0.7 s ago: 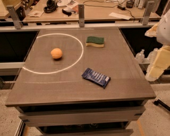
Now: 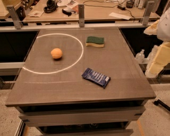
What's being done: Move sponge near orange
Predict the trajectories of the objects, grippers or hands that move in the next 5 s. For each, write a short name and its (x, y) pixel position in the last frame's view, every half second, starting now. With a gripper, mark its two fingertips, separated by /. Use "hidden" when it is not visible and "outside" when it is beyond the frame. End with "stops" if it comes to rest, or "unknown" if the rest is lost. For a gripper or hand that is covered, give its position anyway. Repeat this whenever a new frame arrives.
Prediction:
robot gripper: (149, 76)/(144, 32) (147, 68)/(144, 27) (144, 61)/(143, 23) (134, 60)/(137, 26) (124, 59)/(131, 28) (117, 56)/(126, 26) (111, 53)/(119, 26) (106, 51)/(114, 27) (104, 50)/(110, 28) (103, 50)/(107, 29) (102, 50)/(106, 30)

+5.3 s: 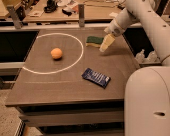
green and yellow sponge: (95, 42) (95, 42) (95, 42) (94, 42) (92, 42) (93, 43) (91, 44) (88, 45) (84, 47) (79, 48) (74, 50)
robot gripper: (101, 50)/(105, 31) (100, 51)/(103, 32) (98, 51)/(101, 35) (97, 50)/(98, 38) (97, 49)/(98, 40) (98, 49)/(99, 40) (97, 50)/(97, 41) (94, 53)/(95, 43) (90, 55)/(90, 44) (85, 57)/(86, 46) (81, 58)/(81, 47)

